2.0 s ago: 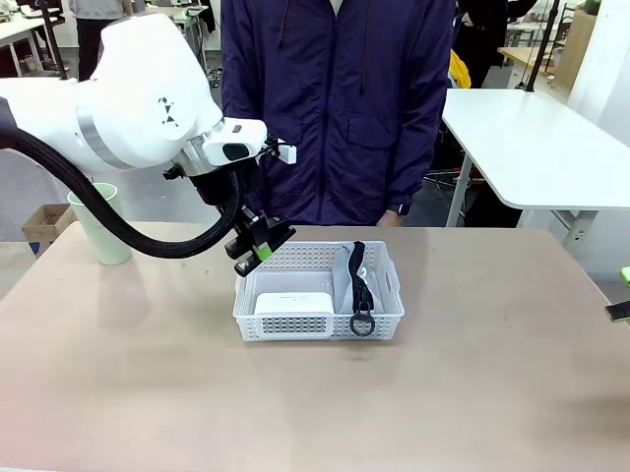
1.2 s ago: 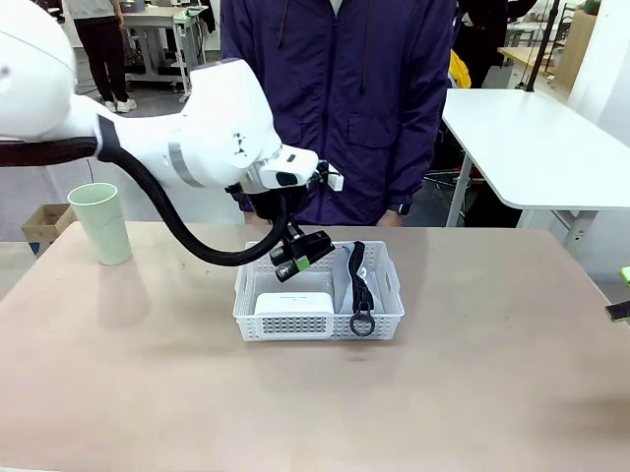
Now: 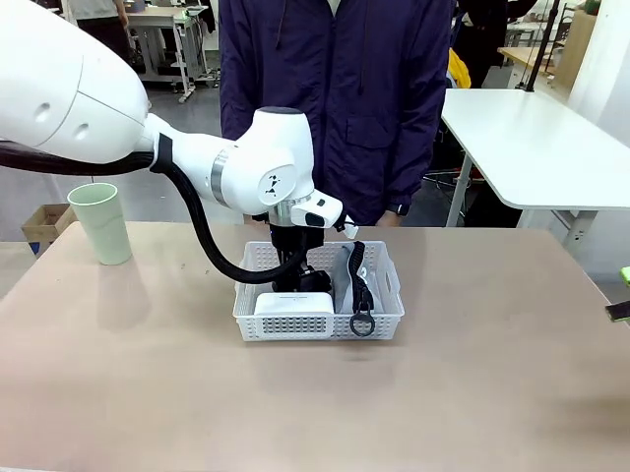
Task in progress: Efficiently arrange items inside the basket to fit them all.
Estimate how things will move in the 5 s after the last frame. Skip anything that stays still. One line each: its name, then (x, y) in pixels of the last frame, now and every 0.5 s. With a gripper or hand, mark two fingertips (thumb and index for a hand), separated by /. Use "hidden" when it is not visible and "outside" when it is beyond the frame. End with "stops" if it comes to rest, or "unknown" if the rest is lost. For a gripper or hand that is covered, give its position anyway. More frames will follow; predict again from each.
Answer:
black stapler: (302, 286) (302, 286) (302, 286) (302, 286) (300, 289) (297, 292) (296, 295) stops
hand on the left: (269, 239)/(261, 253) (268, 239)/(260, 253) (268, 238)/(260, 252) (267, 236)/(259, 251) (275, 248)/(261, 268) (283, 260)/(262, 286) (285, 242)/(271, 266) (282, 205)/(285, 222) (251, 240)/(245, 254) outside outside
hand on the right: (373, 236)/(379, 251) (372, 236)/(378, 251) (370, 235)/(376, 250) (363, 232)/(370, 247) (346, 241)/(353, 265) (329, 250)/(336, 284) (322, 232)/(320, 266) (321, 197)/(305, 223) (348, 229)/(350, 245) (355, 234)/(361, 249) (361, 235)/(367, 249)
robot's left gripper: (306, 304)/(293, 282) (306, 299)/(293, 277) (310, 257)/(291, 232) (236, 214)/(220, 204) (57, 214)/(73, 242) (23, 197)/(49, 243) stops

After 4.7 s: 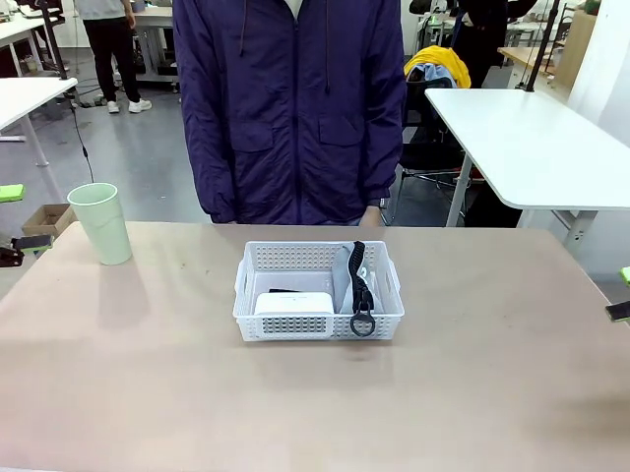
hand on the right: (356, 234)/(362, 249) (365, 235)/(371, 250) (374, 236)/(379, 250) (377, 236)/(383, 251) stops
robot's left gripper: (20, 197)/(47, 240) (35, 202)/(53, 236) (45, 235)/(35, 226) (41, 250)/(20, 234) (48, 261)/(33, 244) (55, 277)/(45, 263) (79, 275)/(67, 262) (94, 264)/(82, 251) (103, 257)/(93, 243) (110, 252)/(100, 235) (112, 244)/(105, 226)

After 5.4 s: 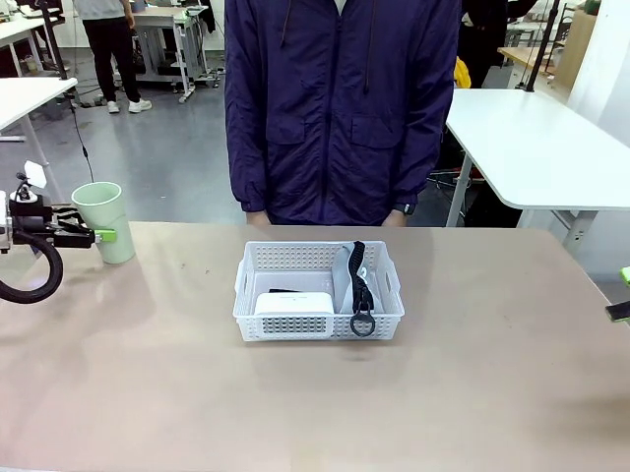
light green cup: (104, 221) (89, 228) (74, 234) (54, 246) (36, 260) (52, 248) (195, 237) (284, 247) (290, 237) (291, 243) (296, 252)
robot's left gripper: (113, 237)/(107, 219) (115, 229)/(114, 226) (110, 230)/(110, 228) (54, 267)/(54, 265) (27, 285)/(41, 258) (43, 276)/(52, 249) (202, 276)/(211, 235) (277, 266)/(285, 231) (284, 269)/(291, 234) (284, 266)/(290, 234) (296, 269)/(298, 242)

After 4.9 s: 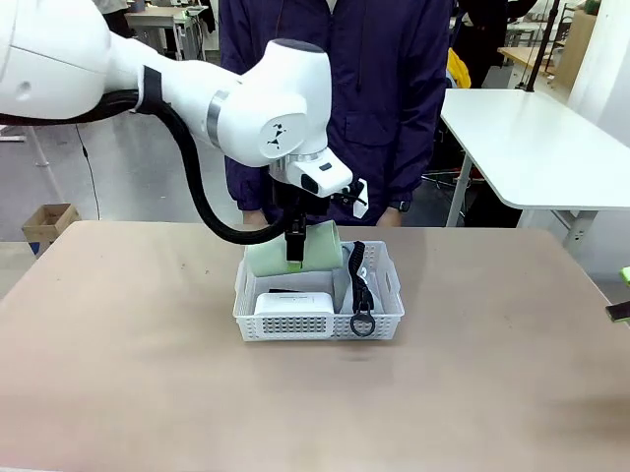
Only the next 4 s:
light green cup: (295, 250) (296, 261) (293, 264) (294, 268) (291, 274) stops
robot's left gripper: (295, 268)/(297, 241) (297, 278)/(298, 251) (294, 282)/(296, 255) (295, 286)/(296, 259) (294, 288)/(295, 260) (294, 286)/(295, 256) (298, 259)/(297, 228) (200, 232)/(195, 210) (42, 274)/(63, 272)

